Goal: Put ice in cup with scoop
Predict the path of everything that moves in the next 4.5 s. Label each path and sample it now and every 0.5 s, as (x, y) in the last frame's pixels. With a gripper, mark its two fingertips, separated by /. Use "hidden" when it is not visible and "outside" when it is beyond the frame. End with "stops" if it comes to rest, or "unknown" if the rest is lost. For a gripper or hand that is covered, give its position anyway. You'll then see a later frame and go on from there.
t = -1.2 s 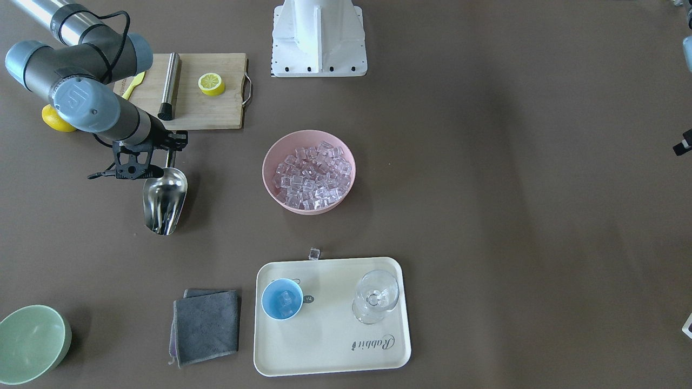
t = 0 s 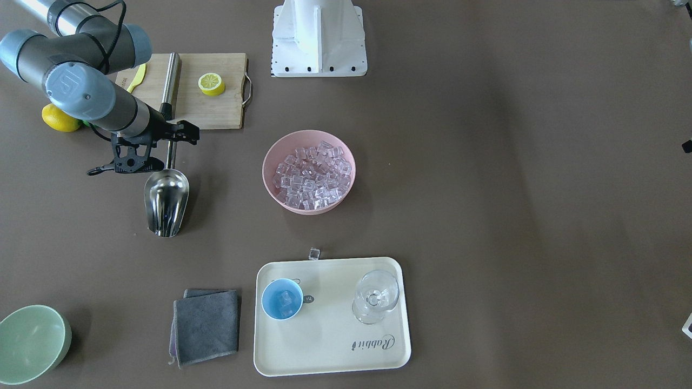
robot's right gripper: (194, 142)/(158, 144) (166, 154)/(126, 158) (92, 163)/(46, 174) outside outside outside outside outside outside outside

